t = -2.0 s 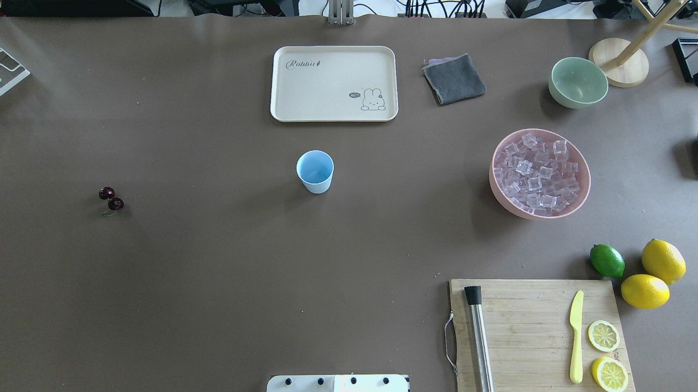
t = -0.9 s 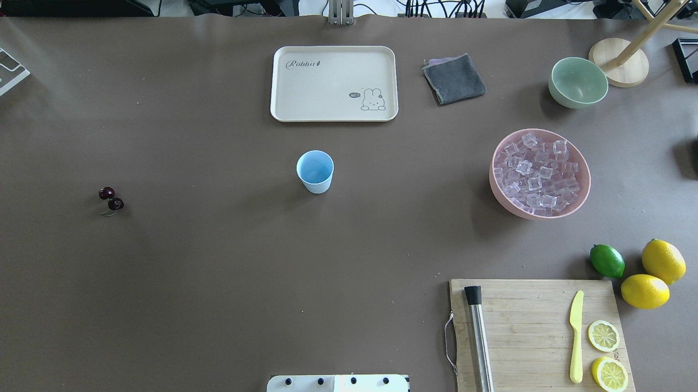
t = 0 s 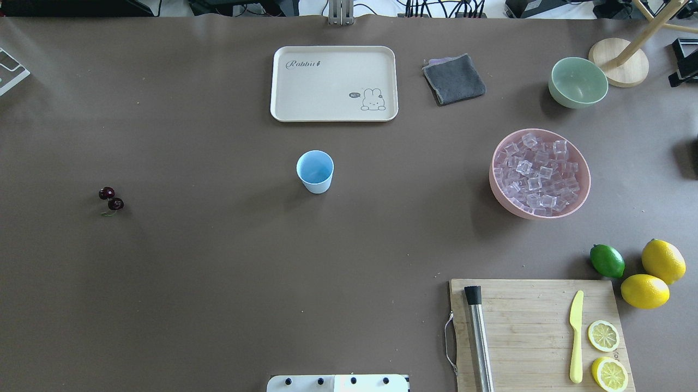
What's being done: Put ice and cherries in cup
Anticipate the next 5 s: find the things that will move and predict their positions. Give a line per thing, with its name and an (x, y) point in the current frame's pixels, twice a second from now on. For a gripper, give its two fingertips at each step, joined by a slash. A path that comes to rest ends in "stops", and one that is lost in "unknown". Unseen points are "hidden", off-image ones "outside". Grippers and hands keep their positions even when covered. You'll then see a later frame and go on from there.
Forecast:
clear ice cube: (523, 168) (523, 168) (523, 168) (523, 168) (523, 168) (523, 168) (523, 171) (513, 149) (501, 121) (488, 92) (379, 107)
robot's right gripper: (673, 82)/outside (629, 77)/(674, 66) (555, 97)/(598, 86) (523, 133)/(566, 124) (519, 167)/(560, 157) (520, 179)/(558, 169) (524, 178)/(544, 173) (525, 170)/(538, 166) (527, 141)/(541, 137) (485, 96)/(499, 92) (379, 107)/(394, 103)

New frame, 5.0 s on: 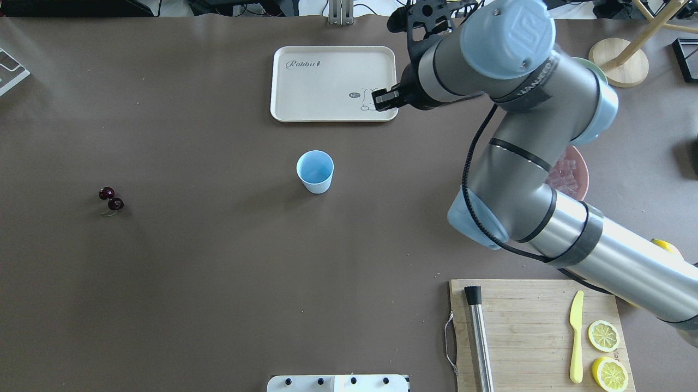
clear ice cube: (384, 103) (321, 144) (306, 169) (314, 176) stops
robot's right gripper: (388, 105)/(402, 101) (325, 138)/(339, 133) (310, 160)/(323, 155) (299, 165)/(331, 152) (349, 132)/(388, 117) (443, 103)/(482, 88) (496, 129)/(533, 109) (522, 153)/(558, 133) (523, 172)/(557, 151) (530, 188)/(553, 172) (523, 194)/(546, 180)

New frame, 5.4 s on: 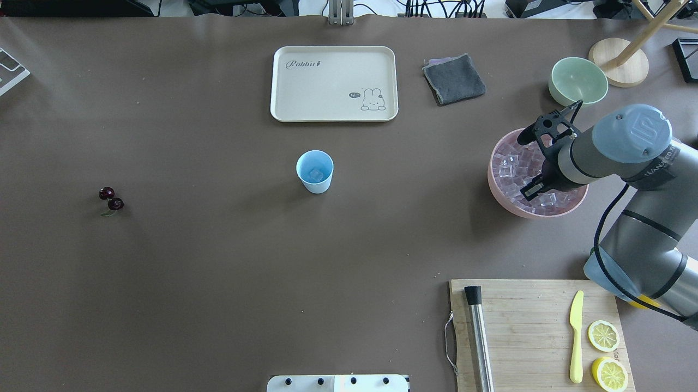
clear ice cube: (531, 189) (530, 160) (511, 131) (449, 104) (395, 108) (346, 131) (299, 154) (307, 170) (314, 175) stops
robot's right gripper: (526, 192)/(537, 184) (524, 178)/(534, 172) (518, 130)/(528, 125) (455, 100)/(466, 96) (371, 105)/(382, 101) (319, 124)/(330, 120) (309, 149)/(319, 144) (302, 162)/(327, 151) (319, 144)/(357, 127) (401, 117)/(437, 101) (469, 118)/(506, 102)

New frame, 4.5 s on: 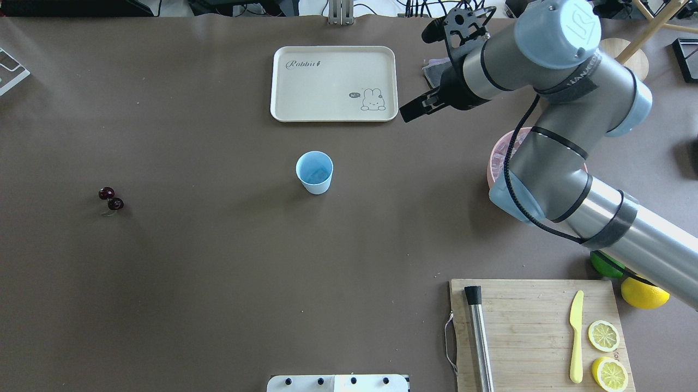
clear ice cube: hidden (510, 187) (510, 187) (510, 187) (510, 187) (510, 187) (510, 187) (510, 187) (501, 159) (475, 131) (394, 115)
robot's right gripper: (407, 116)/(443, 100) (472, 119)/(510, 102) (504, 131)/(542, 117) (514, 149)/(548, 137) (506, 167)/(541, 156) (498, 181)/(534, 174) (501, 185)/(529, 181) (508, 182)/(518, 181) (512, 159)/(521, 158) (472, 122)/(482, 121) (386, 110)/(396, 107)

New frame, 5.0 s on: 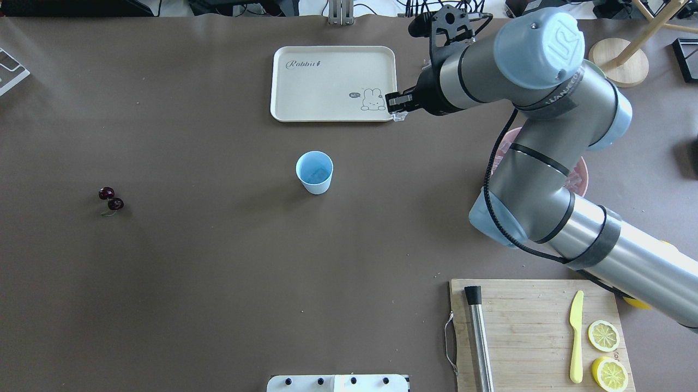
clear ice cube: (399, 113) (334, 135) (304, 156) (308, 165) (312, 173) stops
robot's left gripper: outside outside outside outside outside outside outside/(11, 88) (24, 115)/(65, 113) (66, 155)/(105, 156) (81, 174)/(115, 177) (89, 177)/(121, 181)
robot's right gripper: (393, 108)/(403, 106) (325, 128)/(336, 126) (302, 149)/(312, 146) (307, 154)/(316, 151) (301, 146)/(335, 135) (385, 103)/(422, 90) (510, 66)/(543, 52) (584, 63)/(616, 48) (597, 69)/(629, 54) (609, 79)/(641, 63) (620, 83)/(652, 67)

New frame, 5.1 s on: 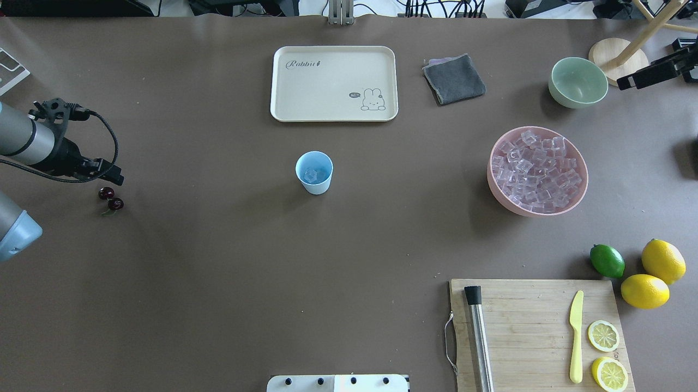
pair of dark red cherries: (111, 199) (111, 199) (111, 199) (115, 193) (119, 186) (155, 132) (218, 103) (288, 122) (313, 153) (318, 163) (313, 167)
robot's left gripper: (89, 177)/(122, 181) (92, 179)/(122, 183) (98, 184)/(123, 188) (101, 191)/(111, 192) (107, 173)/(117, 175) (140, 120)/(149, 121) (207, 89)/(216, 90) (274, 107)/(284, 107) (303, 144)/(313, 144) (304, 149)/(314, 150) (298, 152)/(308, 154)
robot's right gripper: (621, 84)/(653, 68) (622, 85)/(654, 69) (622, 85)/(655, 69) (624, 83)/(656, 67) (626, 82)/(659, 66) (629, 89)/(662, 73) (633, 95)/(666, 81) (634, 96)/(667, 83) (636, 100)/(669, 86) (641, 107)/(674, 94) (645, 109)/(678, 97)

